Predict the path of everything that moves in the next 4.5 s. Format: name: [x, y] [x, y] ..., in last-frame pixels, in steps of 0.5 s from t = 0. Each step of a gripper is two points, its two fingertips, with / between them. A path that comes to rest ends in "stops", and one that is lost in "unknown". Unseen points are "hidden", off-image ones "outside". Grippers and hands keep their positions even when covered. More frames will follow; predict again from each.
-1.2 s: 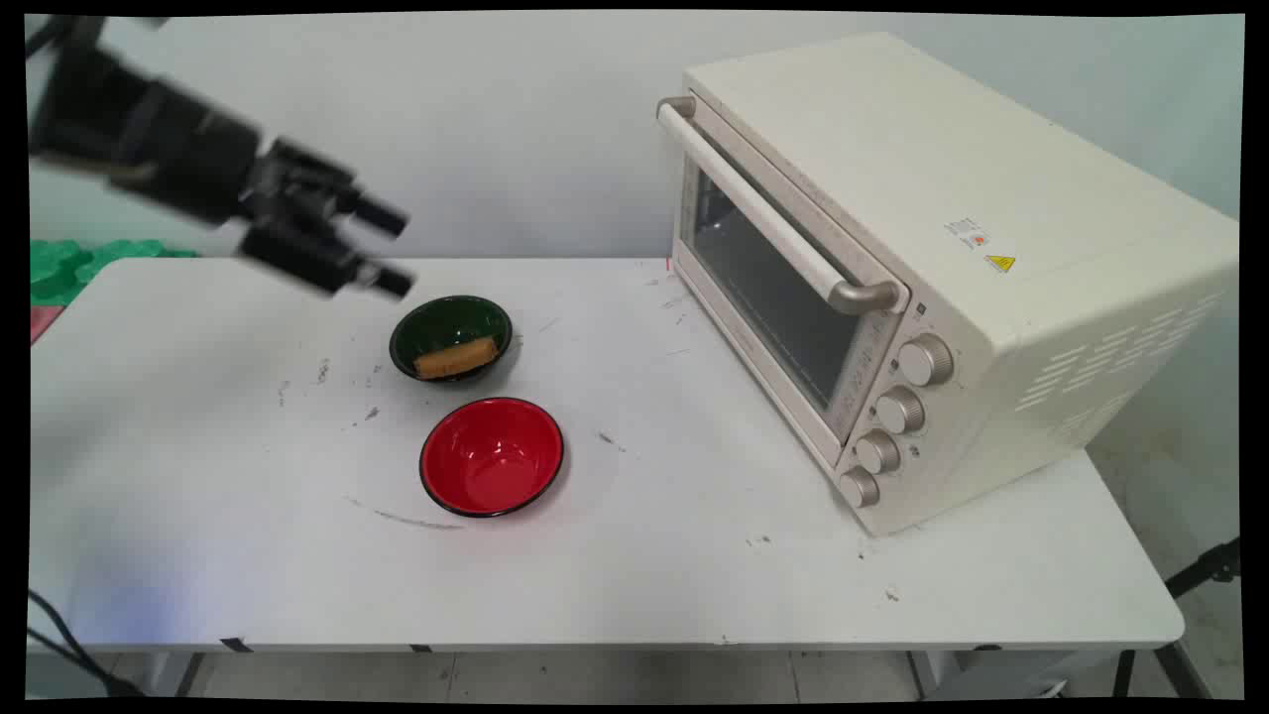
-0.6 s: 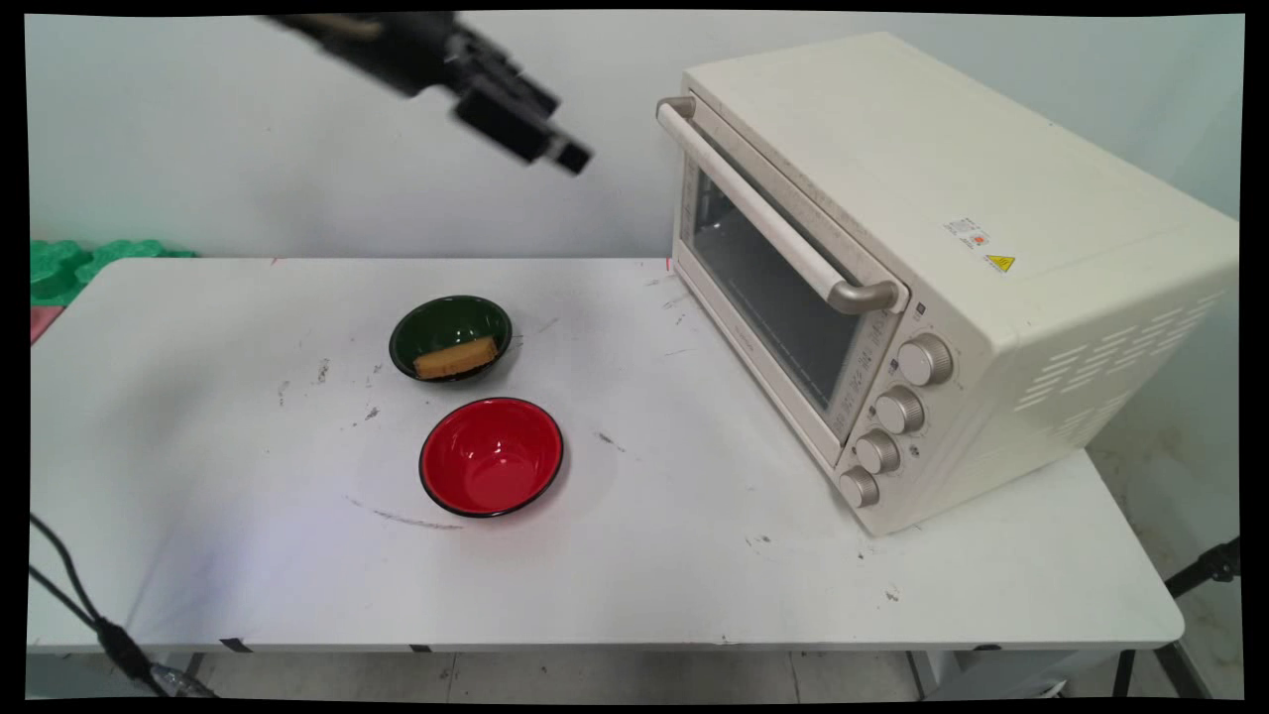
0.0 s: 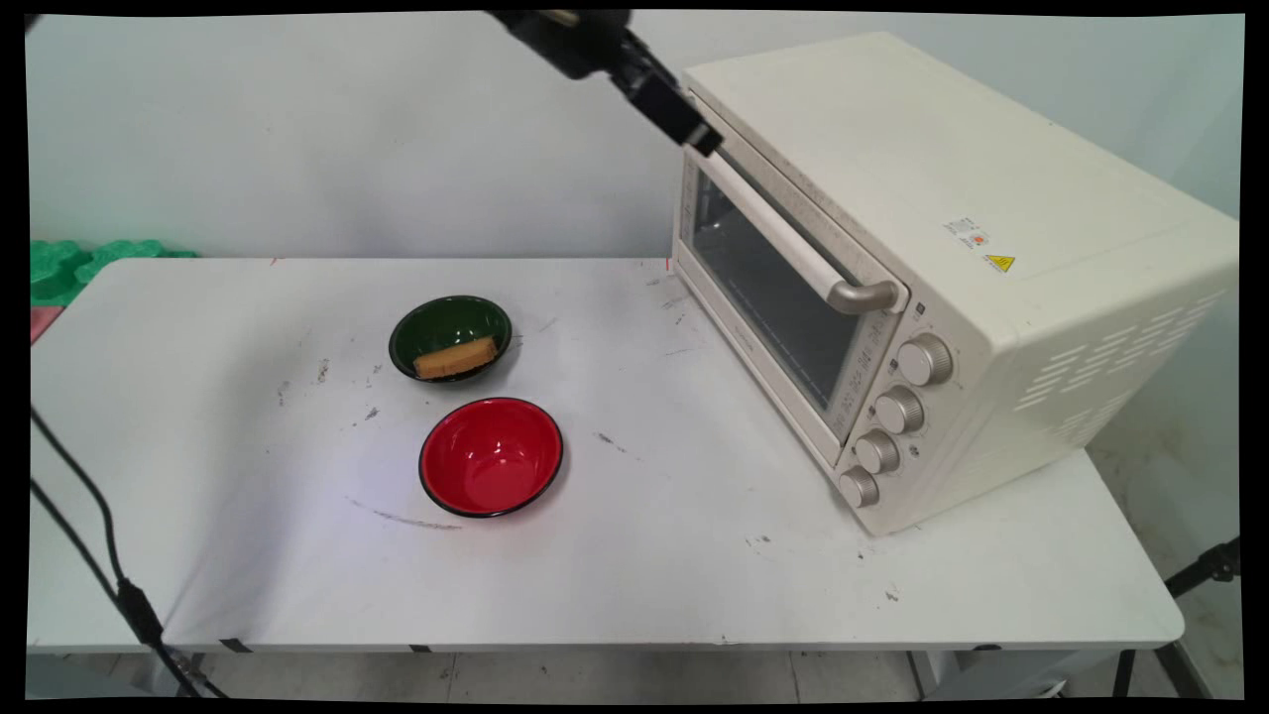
cream oven door with glass window and handle: [773, 274] [773, 274] [773, 274] [770, 275] [756, 282] [732, 295] [705, 312] [686, 328] [674, 343] [666, 355]
black robot gripper: [714, 149]/[710, 139] [753, 168]/[748, 159] [772, 181]/[766, 173] [768, 192]/[762, 184] [737, 212]/[731, 205] [687, 244]/[681, 235] [644, 282]/[639, 272] [618, 315]/[614, 305] [600, 343]/[596, 333] [585, 365]/[581, 355]

